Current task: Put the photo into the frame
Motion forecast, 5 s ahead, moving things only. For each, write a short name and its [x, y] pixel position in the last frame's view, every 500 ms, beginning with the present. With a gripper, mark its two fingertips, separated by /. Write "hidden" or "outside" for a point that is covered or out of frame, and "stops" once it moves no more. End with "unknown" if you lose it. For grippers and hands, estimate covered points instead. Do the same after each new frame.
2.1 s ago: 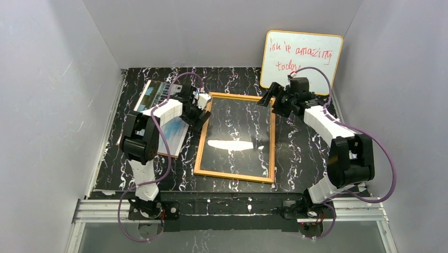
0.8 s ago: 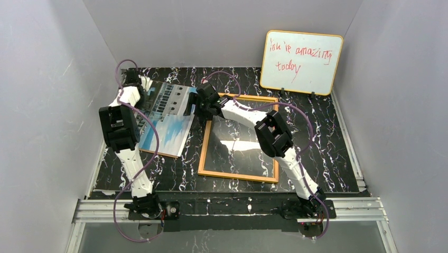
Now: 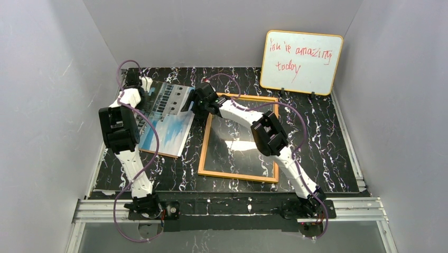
photo print: [165, 117] [164, 117] [161, 115] [163, 114] [183, 111] [230, 104] [241, 115] [235, 131] [238, 133] [232, 139] [237, 140]
robot's left gripper: [131, 108]/[147, 111] [132, 107]/[147, 111] [132, 107]/[147, 111] [132, 108]/[147, 112] [124, 100]/[142, 104] [136, 112]/[154, 114] stops
robot's right gripper: [181, 110]/[194, 117] [182, 111]/[192, 117] [176, 107]/[184, 110] [183, 112]/[185, 113] [198, 96]/[198, 96] [263, 72]/[263, 72] [223, 125]/[223, 125] [215, 131]/[215, 131] [219, 126]/[219, 126] [203, 125]/[203, 125] [219, 127]/[219, 127]

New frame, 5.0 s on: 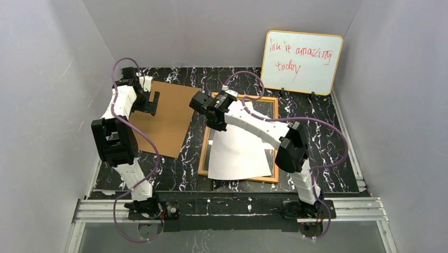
photo print: [237, 140] [244, 135] [246, 134] [244, 135] stops
robot's left gripper: [136, 112]/[154, 114] [136, 112]/[155, 114] [137, 111]/[155, 114] [137, 111]/[155, 114] [137, 112]/[155, 115] [136, 112]/[154, 115] [109, 106]/[128, 106] [108, 111]/[125, 111] [115, 113]/[131, 114] [122, 115]/[138, 119] [128, 115]/[141, 120]
robot's right gripper: [218, 128]/[218, 128] [226, 120]/[226, 120] [230, 120]/[230, 120] [222, 122]/[237, 129] [215, 122]/[233, 129] [214, 120]/[231, 128] [188, 112]/[205, 119] [182, 121]/[198, 127] [181, 119]/[197, 126] [182, 117]/[197, 126] [185, 123]/[197, 133]

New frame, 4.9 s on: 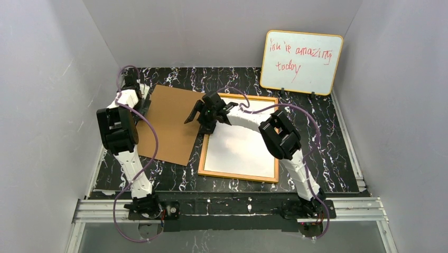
brown backing board: [169, 124] [167, 122] [168, 117] [186, 122] [193, 123] [193, 123] [192, 120] [192, 117] [186, 114] [193, 106] [202, 99]
robot's left gripper: [127, 115]/[141, 120] [129, 116]/[142, 121] [140, 120]/[152, 126] [157, 129]/[169, 135] [159, 126]/[173, 133] [163, 111]/[174, 125] [165, 129]/[170, 152] [166, 128]/[170, 148] [166, 129]/[167, 131] [166, 111]/[166, 111] [168, 104]/[168, 104]
robot's right gripper: [185, 122]/[198, 132] [181, 116]/[192, 127] [176, 105]/[184, 115] [190, 111]/[199, 119] [205, 118]/[210, 121] [208, 117]/[208, 117] [206, 108]/[206, 108] [206, 111]/[206, 111] [204, 109]/[204, 109] [206, 105]/[214, 117] [231, 116]/[240, 99]

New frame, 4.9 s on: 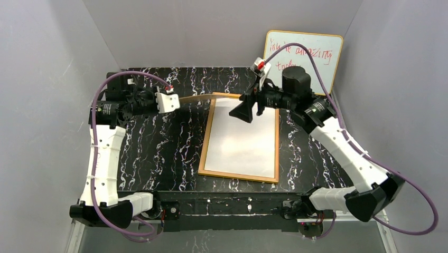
brown backing board: [202, 99] [197, 105] [191, 112] [189, 109] [186, 106] [184, 103] [196, 110] [217, 115] [232, 122] [244, 130] [254, 136]
robot's left gripper: [168, 101]/[168, 101] [168, 111]/[168, 111] [168, 111]/[168, 111] [168, 110]/[168, 110] [166, 85]/[172, 105] [147, 50]/[167, 70] [110, 44]/[139, 50] [114, 77]/[137, 83] [156, 104]/[172, 116] [172, 112]/[184, 124] [175, 113]/[187, 124]
robot's right gripper: [229, 112]/[239, 98] [230, 129]/[234, 108] [219, 120]/[222, 102] [211, 119]/[212, 106] [209, 108]/[209, 105] [208, 103]/[208, 102] [221, 100]/[221, 100] [242, 93]/[242, 93] [276, 104]/[276, 104] [282, 117]/[282, 118] [281, 118]/[281, 119]

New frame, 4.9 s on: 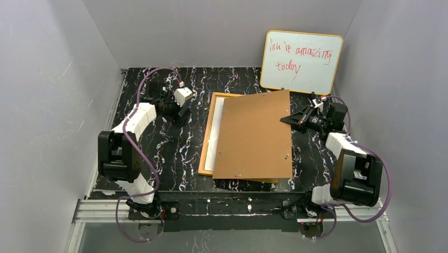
photo print: [242, 137] [242, 137] [242, 137] [242, 137] [242, 137] [242, 137] [241, 136] [235, 137] [228, 138] hidden hidden
brown backing board: [254, 136] [252, 135] [249, 134] [247, 133] [246, 132] [245, 131] [241, 131] [235, 134] [227, 137] stops
wooden picture frame: [242, 136] [242, 136] [242, 136] [242, 136] [242, 136] [242, 136] [240, 136] [235, 137] [227, 138] stops
robot's left gripper: [175, 112]/[186, 124] [176, 115]/[188, 127] [178, 118]/[189, 129] [178, 119]/[189, 130] [179, 119]/[190, 130] [179, 120]/[189, 131] [179, 120]/[190, 132] [182, 125]/[192, 136] stops
robot's right gripper: [281, 118]/[281, 119] [279, 118]/[279, 118] [274, 116]/[274, 117] [273, 116]/[273, 117] [271, 116]/[272, 116] [270, 115]/[271, 115] [265, 115]/[265, 116] [258, 120]/[258, 120] [245, 118]/[254, 125] [243, 118]/[259, 124] [247, 116]/[264, 122]

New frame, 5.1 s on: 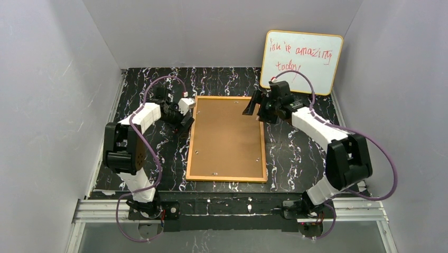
robot's left gripper: [178, 126]/[188, 136] [183, 137]/[189, 142] [189, 143]/[192, 145] stops
robot's right gripper: [243, 113]/[259, 119] [212, 135]/[219, 137] [201, 148]/[206, 148] [196, 150]/[201, 150] [195, 151]/[198, 151] [193, 153]/[196, 153] [191, 152]/[194, 151] [192, 150]/[195, 150] [195, 150]/[199, 150] [191, 152]/[195, 152] [191, 150]/[195, 151]

